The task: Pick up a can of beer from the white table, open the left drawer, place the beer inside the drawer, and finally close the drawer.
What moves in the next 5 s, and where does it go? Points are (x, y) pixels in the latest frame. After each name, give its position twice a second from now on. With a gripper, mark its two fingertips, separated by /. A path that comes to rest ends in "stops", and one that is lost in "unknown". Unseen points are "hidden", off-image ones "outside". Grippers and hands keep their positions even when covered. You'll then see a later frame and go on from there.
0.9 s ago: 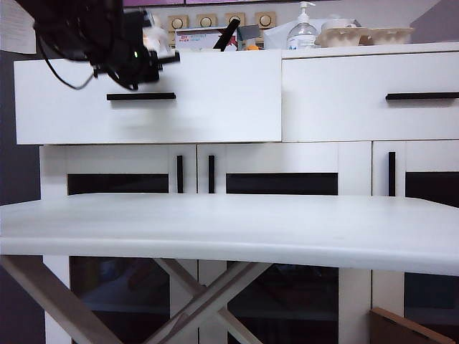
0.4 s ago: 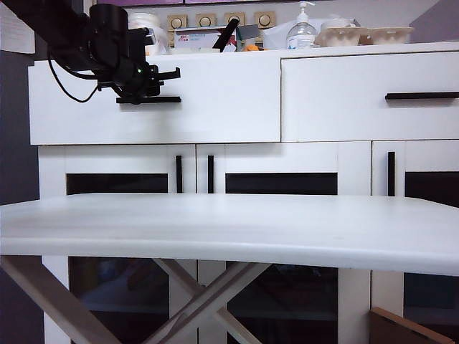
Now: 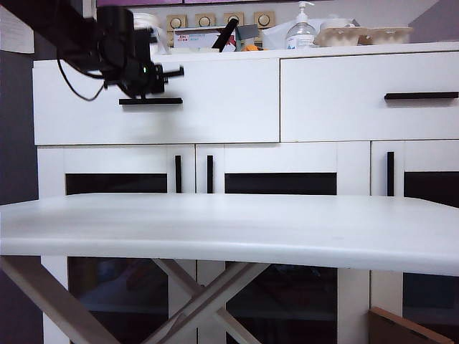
robot's left gripper: (159, 89)/(160, 89) (153, 65)/(154, 65) outside outside outside outside outside outside outside outside outside

